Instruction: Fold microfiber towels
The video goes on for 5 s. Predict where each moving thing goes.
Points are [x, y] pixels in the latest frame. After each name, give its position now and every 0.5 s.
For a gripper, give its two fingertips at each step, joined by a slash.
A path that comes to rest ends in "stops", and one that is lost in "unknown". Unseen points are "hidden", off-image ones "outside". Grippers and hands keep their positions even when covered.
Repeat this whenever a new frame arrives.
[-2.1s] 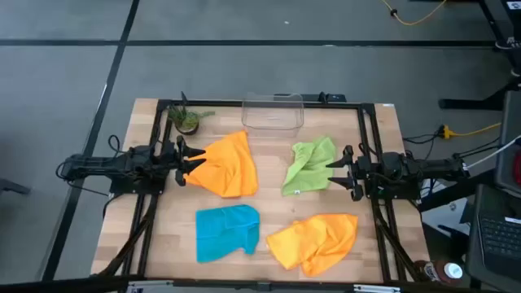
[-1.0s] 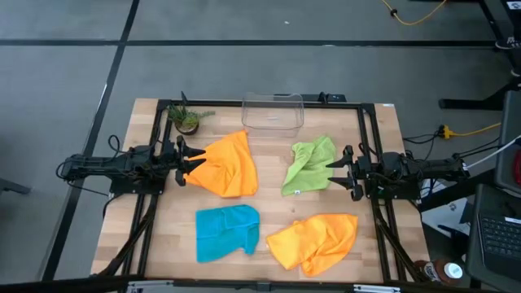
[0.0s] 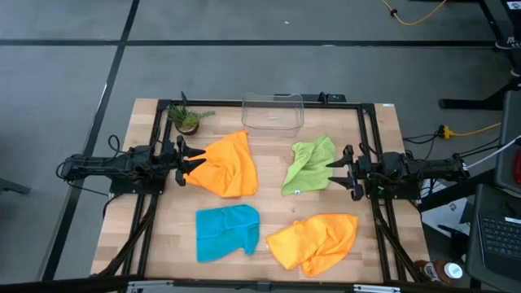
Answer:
robot's left gripper: [207, 153]/[207, 160] [207, 153]/[207, 160] [207, 153]/[207, 160] [206, 153]/[207, 160] [200, 137]/[203, 144] [222, 151]/[223, 159] [271, 174]/[271, 182] [291, 190]/[291, 197] [285, 190]/[285, 195] [283, 180]/[283, 180] [288, 172]/[288, 172]
robot's right gripper: [329, 178]/[326, 167] [330, 177]/[328, 165] [330, 176]/[328, 165] [331, 176]/[328, 165] [323, 171]/[322, 162] [312, 174]/[313, 163] [314, 179]/[317, 169] [315, 179]/[318, 169] [316, 181]/[319, 171] [314, 193]/[316, 182] [305, 191]/[308, 181]

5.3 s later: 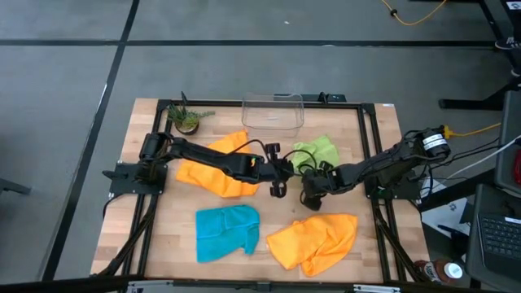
green microfiber towel: [311, 164] [308, 164] [306, 164] [304, 164] [301, 164] [300, 164] [300, 164] [300, 164] [300, 164] [296, 168] [288, 176]
robot's left gripper: [289, 165]/[289, 165] [286, 153]/[286, 153] [285, 143]/[285, 143] [281, 148]/[281, 148] [283, 158]/[283, 158] [283, 162]/[283, 162] [283, 162]/[283, 162] [283, 162]/[283, 162] [283, 162]/[283, 162] [283, 168]/[283, 168] [277, 174]/[277, 174]
robot's right gripper: [306, 190]/[310, 180] [313, 175]/[320, 167] [330, 170]/[337, 161] [308, 186]/[313, 176] [297, 182]/[303, 172] [301, 181]/[306, 171] [301, 181]/[306, 171] [301, 181]/[306, 171] [300, 181]/[306, 171] [296, 186]/[300, 175] [288, 190]/[291, 179]

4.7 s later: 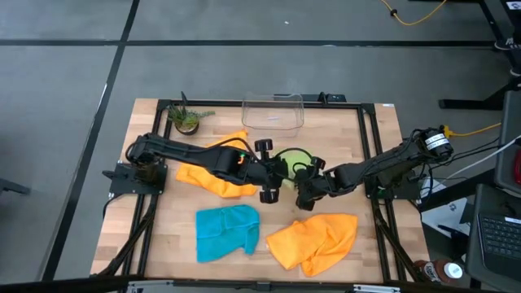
green microfiber towel: [294, 169] [286, 179] [284, 180] [281, 179] [278, 179] [278, 178] [279, 176] [278, 180] stops
robot's left gripper: [282, 169]/[282, 169] [276, 176]/[276, 176] [271, 170]/[271, 170] [265, 160]/[265, 160] [242, 163]/[242, 163] [237, 165]/[237, 165] stops
robot's right gripper: [295, 187]/[299, 176] [280, 188]/[283, 177] [275, 189]/[278, 177] [280, 201]/[283, 189] [269, 204]/[272, 193] [263, 194]/[267, 184] [269, 195]/[271, 188] [270, 198]/[271, 194] stops

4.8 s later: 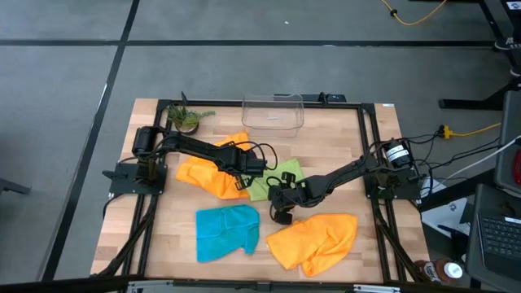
robot's right gripper: [273, 203]/[274, 196] [274, 198]/[274, 197] [277, 189]/[277, 188] [282, 198]/[282, 198] [282, 188]/[282, 187] [280, 187]/[281, 177] [288, 203]/[288, 194] [282, 203]/[281, 195] [283, 200]/[282, 191] [285, 197]/[285, 189] [285, 193]/[285, 192]

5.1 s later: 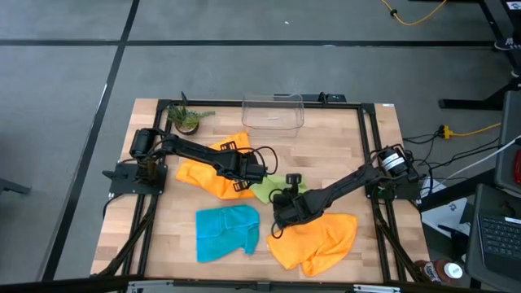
green microfiber towel: [279, 190] [279, 190] [279, 190] [276, 188] [275, 171] [283, 155] [292, 140] [293, 143] [289, 158] [285, 171] [283, 170]
robot's left gripper: [237, 164]/[237, 164] [238, 164]/[238, 164] [238, 164]/[238, 164] [239, 165]/[239, 165] [239, 149]/[239, 149] [261, 134]/[261, 134] [259, 119]/[259, 119] [252, 111]/[252, 111] [243, 168]/[243, 168] [244, 174]/[244, 174] [252, 153]/[252, 153]
robot's right gripper: [283, 193]/[284, 193] [284, 200]/[284, 195] [284, 199]/[284, 198] [284, 188]/[284, 188] [299, 156]/[299, 156] [328, 131]/[328, 131] [337, 120]/[337, 120] [337, 117]/[337, 117] [323, 168]/[323, 168] [319, 177]/[319, 177] [319, 162]/[319, 162]

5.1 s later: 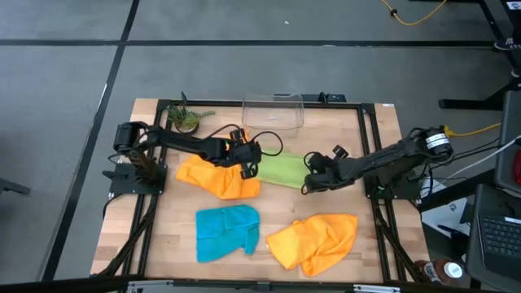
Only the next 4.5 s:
robot's left gripper: [253, 151]/[253, 151] [258, 145]/[258, 146] [260, 135]/[261, 141] [251, 134]/[253, 142] [248, 133]/[251, 144] [247, 149]/[251, 160] [244, 155]/[248, 165] [253, 151]/[256, 161] [247, 163]/[250, 174] [245, 186]/[248, 197]
robot's right gripper: [319, 160]/[319, 160] [317, 160]/[319, 158] [316, 161]/[321, 155] [314, 161]/[320, 154] [304, 162]/[310, 156] [302, 154]/[309, 149] [316, 155]/[322, 150] [314, 155]/[320, 149] [320, 162]/[325, 156] [287, 163]/[290, 156]

